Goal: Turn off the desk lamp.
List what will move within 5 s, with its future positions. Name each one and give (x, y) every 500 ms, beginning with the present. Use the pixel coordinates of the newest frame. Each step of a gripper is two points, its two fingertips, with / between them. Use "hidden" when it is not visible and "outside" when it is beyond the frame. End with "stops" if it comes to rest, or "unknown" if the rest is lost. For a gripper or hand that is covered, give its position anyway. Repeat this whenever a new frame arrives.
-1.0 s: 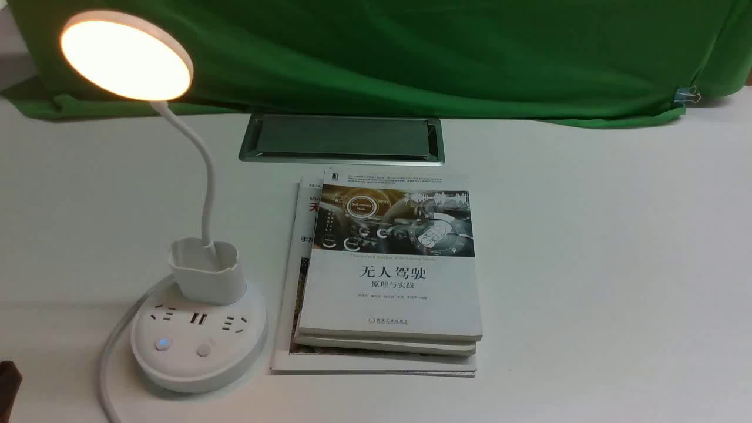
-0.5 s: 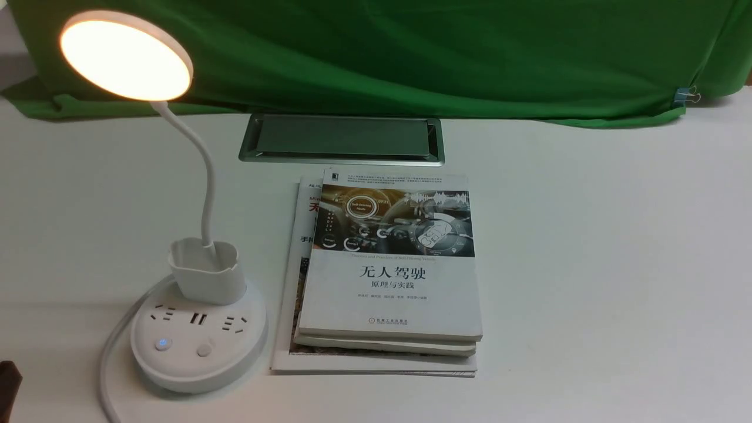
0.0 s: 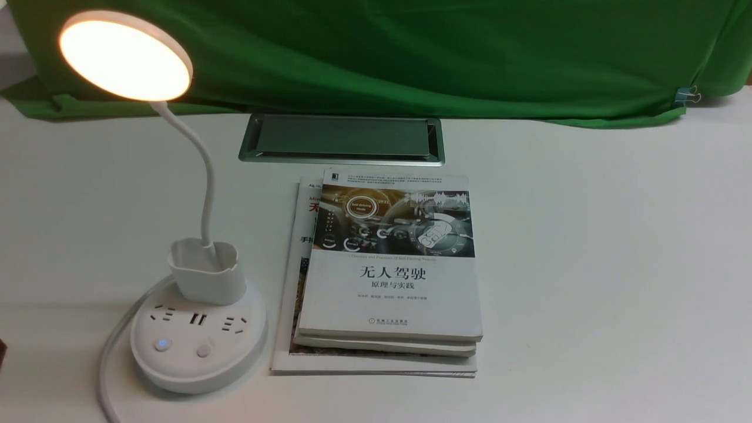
robot's left gripper: outside outside (56, 258)/(59, 258) (187, 301)/(189, 302) (212, 335)/(214, 335) (217, 343)/(218, 343) (212, 347)/(213, 347) (205, 344)/(207, 344) (204, 350)/(205, 351) (203, 338)/(205, 339) (216, 350)/(218, 351)

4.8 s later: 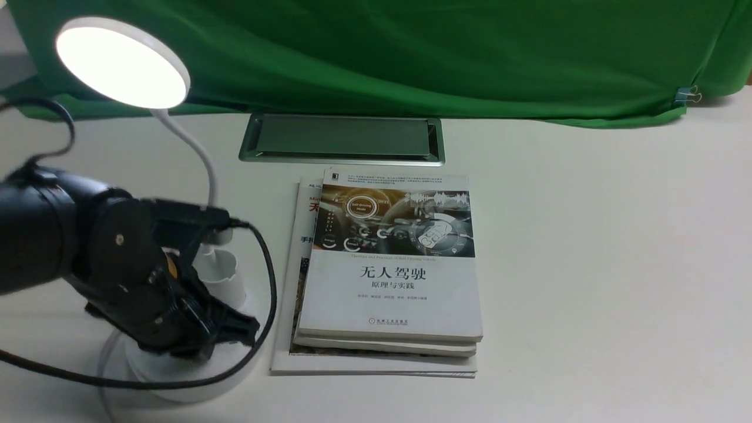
robot's left gripper: (208, 349)/(210, 349) (213, 327)/(214, 328) (217, 355)/(218, 355) (210, 278)/(212, 278) (209, 341)/(211, 342) (206, 341)/(208, 342) (132, 266)/(134, 267) outside outside/(1, 350) (13, 376)/(15, 377) (12, 376)/(15, 377)

